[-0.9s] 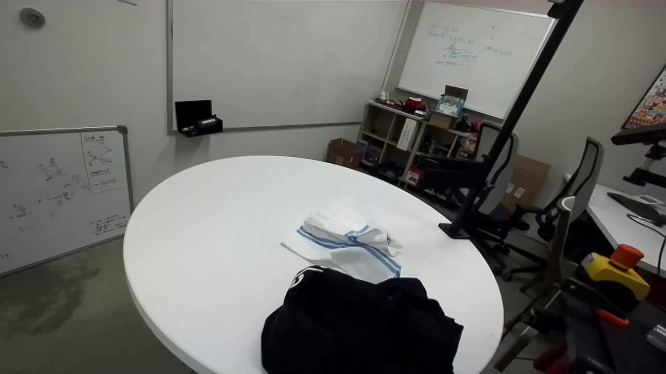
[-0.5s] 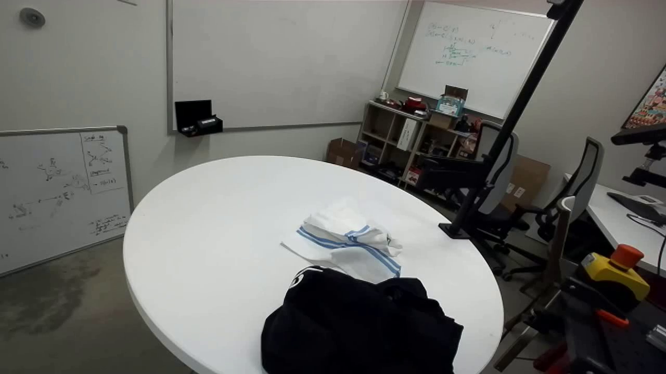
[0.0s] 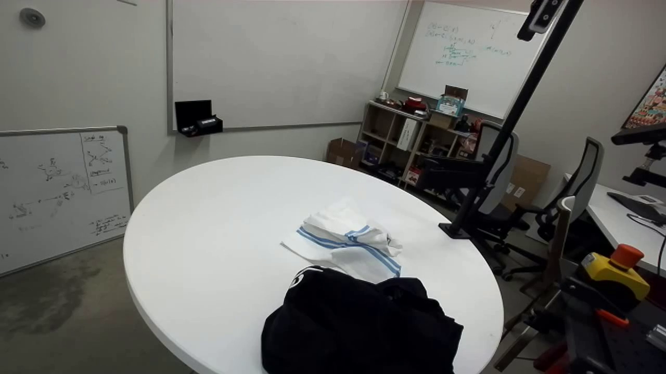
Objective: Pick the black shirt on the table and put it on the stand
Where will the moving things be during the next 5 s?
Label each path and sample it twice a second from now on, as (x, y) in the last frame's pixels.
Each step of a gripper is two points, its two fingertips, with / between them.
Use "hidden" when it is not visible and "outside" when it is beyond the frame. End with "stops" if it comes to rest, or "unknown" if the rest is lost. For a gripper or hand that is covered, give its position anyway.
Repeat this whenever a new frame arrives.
black shirt: (360, 325) (360, 325) (360, 325) (360, 325) (360, 325) (360, 325) (360, 325) (359, 326) (357, 323) (354, 296) (374, 240)
gripper: (523, 39)/(534, 33) (488, 88)/(522, 98) (444, 160)/(490, 186) (410, 227)/(454, 262) (380, 252)/(417, 287) (365, 266)/(391, 305) (364, 282)/(381, 325) (369, 298)/(375, 316) (370, 294)/(371, 297) (375, 242)/(376, 245) (403, 167)/(403, 169)

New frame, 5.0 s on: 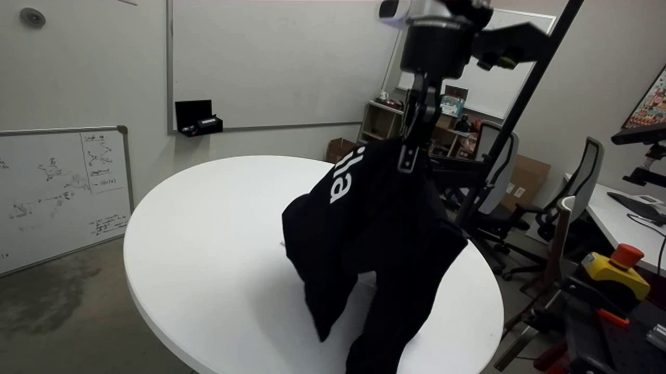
black shirt: (374, 240) (417, 165) (459, 100) (502, 104) (536, 114) (536, 138) (520, 156) (496, 157) (473, 158) (460, 162) (454, 174)
gripper: (403, 167)/(403, 169) (442, 65)/(442, 65) outside outside (586, 26)/(585, 25) (584, 61)/(582, 61) (562, 87)/(560, 87) (532, 90)/(530, 90) (497, 86)/(495, 86) (467, 90)/(465, 90) (451, 102)/(445, 103)

